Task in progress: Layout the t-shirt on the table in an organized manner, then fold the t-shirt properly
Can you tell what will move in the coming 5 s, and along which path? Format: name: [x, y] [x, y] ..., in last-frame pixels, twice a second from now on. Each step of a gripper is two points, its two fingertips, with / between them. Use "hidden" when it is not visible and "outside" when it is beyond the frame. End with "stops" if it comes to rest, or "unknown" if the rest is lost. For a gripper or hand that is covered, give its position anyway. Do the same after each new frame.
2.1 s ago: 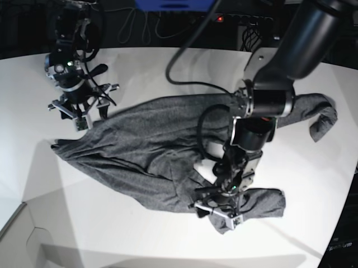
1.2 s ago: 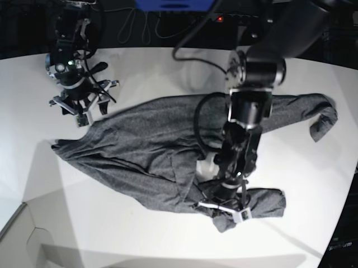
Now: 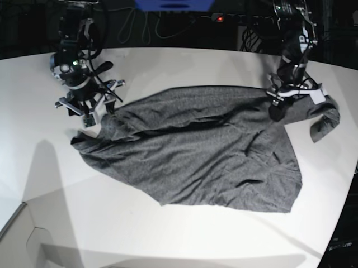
grey long-sleeved t-shirt: [210, 145] [210, 145] [210, 145] [211, 145] [216, 144] [225, 141] [229, 139] [229, 139] [229, 139] [231, 139] [235, 134]
robot's left gripper: [281, 114]/[276, 121] [291, 155]/[280, 162] [275, 151]/[263, 158] [271, 154]/[270, 154] [337, 134]/[336, 134] [355, 98]/[355, 98] [356, 87]/[353, 96] [356, 129]/[351, 140] [329, 142]/[322, 153] [330, 119]/[324, 129] [331, 116]/[325, 126]
robot's right gripper: [111, 112]/[94, 117] [110, 112]/[93, 116] [110, 113]/[93, 117] [110, 114]/[93, 119] [111, 112]/[93, 117] [110, 113]/[93, 118] [110, 113]/[93, 117] [116, 128]/[95, 135] [114, 171]/[95, 176] [147, 171]/[129, 179] [132, 175]/[131, 175]

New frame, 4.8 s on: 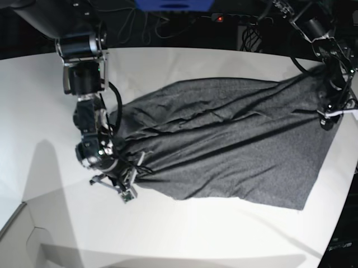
grey long-sleeved t-shirt: [233, 138] [237, 128] [237, 126] [237, 126] [237, 126] [237, 126] [239, 128] [238, 137] [238, 136] stops
robot's left gripper: [331, 116]/[325, 127] [332, 116]/[325, 126] [332, 117]/[326, 127] [338, 121]/[330, 131] [331, 113]/[324, 123] [331, 110]/[324, 120] [331, 106]/[324, 116] [333, 109]/[325, 118] [332, 108]/[324, 117] [332, 110]/[324, 119] [344, 137]/[336, 146]
robot's right gripper: [137, 176]/[136, 176] [152, 123]/[151, 123] [143, 103]/[142, 104] [147, 109]/[134, 121] [203, 164]/[191, 175] [198, 161]/[188, 170] [197, 187]/[196, 188] [214, 261]/[213, 261] [259, 211]/[245, 227] [197, 189]/[181, 203] [131, 140]/[124, 144]

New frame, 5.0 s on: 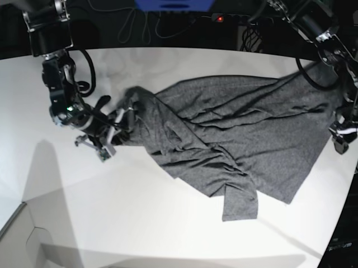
grey long-sleeved t-shirt: [238, 133] [210, 134] [198, 133] [197, 133] [198, 134] [203, 136] [206, 136] stops
robot's left gripper: [347, 140]/[338, 150] [298, 168]/[290, 177] [294, 169]/[284, 177] [270, 198]/[258, 203] [262, 177]/[250, 182] [283, 173]/[271, 179] [295, 169]/[284, 175] stops
robot's right gripper: [129, 139]/[123, 143] [66, 150]/[65, 151] [51, 162]/[50, 162] [45, 164]/[32, 162] [84, 147]/[68, 152] [109, 134]/[91, 143] [121, 138]/[104, 148] [118, 152]/[117, 152] [108, 208]/[107, 209] [125, 161]/[111, 169] [122, 155]/[118, 157]

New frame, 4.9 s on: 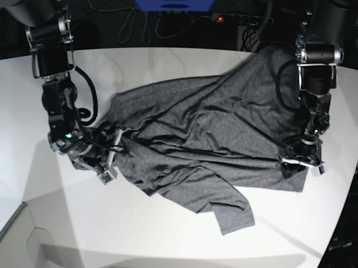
grey long-sleeved t-shirt: [206, 136] [204, 140] [201, 142] [200, 142] [196, 143] [189, 143] [182, 142] [180, 141] [180, 141] [180, 141] [179, 144]
robot's left gripper: [296, 169]/[285, 175] [296, 169]/[285, 175] [302, 194]/[291, 200] [292, 162]/[280, 166] [303, 148]/[293, 154] [290, 169]/[280, 175] [296, 193]/[284, 197] [307, 108]/[296, 113] [285, 76]/[275, 81] [265, 76]/[264, 76] [285, 125]/[284, 125]
robot's right gripper: [126, 150]/[114, 157] [118, 195]/[117, 196] [127, 236]/[126, 236] [109, 206]/[93, 211] [112, 143]/[97, 149] [92, 116]/[76, 122] [67, 128]/[49, 132] [91, 103]/[72, 107] [113, 94]/[95, 100] [123, 80]/[105, 87] [153, 78]/[136, 88]

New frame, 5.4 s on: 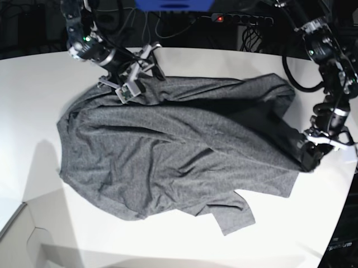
robot's left gripper: [307, 167]/[307, 168] [298, 151]/[297, 151] [315, 142]/[307, 148] [302, 90]/[295, 96] [297, 97]/[290, 103] [301, 99]/[301, 100] [328, 91]/[327, 92] [316, 91]/[315, 93] [328, 90]/[324, 98] [333, 79]/[329, 87] [311, 84]/[305, 90]
robot's right gripper: [163, 78]/[147, 88] [167, 87]/[151, 96] [157, 86]/[141, 94] [157, 86]/[141, 94] [158, 86]/[142, 93] [155, 85]/[139, 93] [157, 84]/[141, 93] [157, 85]/[141, 93] [153, 79]/[137, 88] [133, 86]/[116, 93] [134, 86]/[117, 93]

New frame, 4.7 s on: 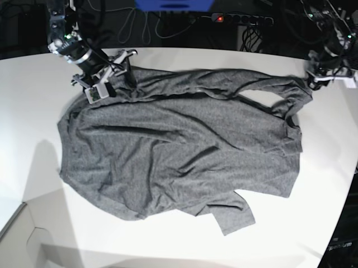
robot's left gripper: [319, 81]/[314, 89] [307, 86]/[300, 93] [302, 91]/[295, 97] [293, 96]/[287, 102] [293, 97]/[293, 97] [310, 92]/[310, 93] [325, 68]/[324, 68] [339, 79]/[338, 79] [343, 104]/[343, 104] [318, 78]/[317, 78] [325, 81]/[313, 81]
robot's right gripper: [134, 85]/[117, 93] [134, 86]/[117, 93] [134, 87]/[117, 94] [134, 86]/[117, 94] [134, 86]/[117, 93] [134, 86]/[117, 93] [139, 84]/[122, 92] [138, 81]/[121, 88] [131, 84]/[114, 90] [110, 85]/[94, 89] [100, 85]/[84, 88]

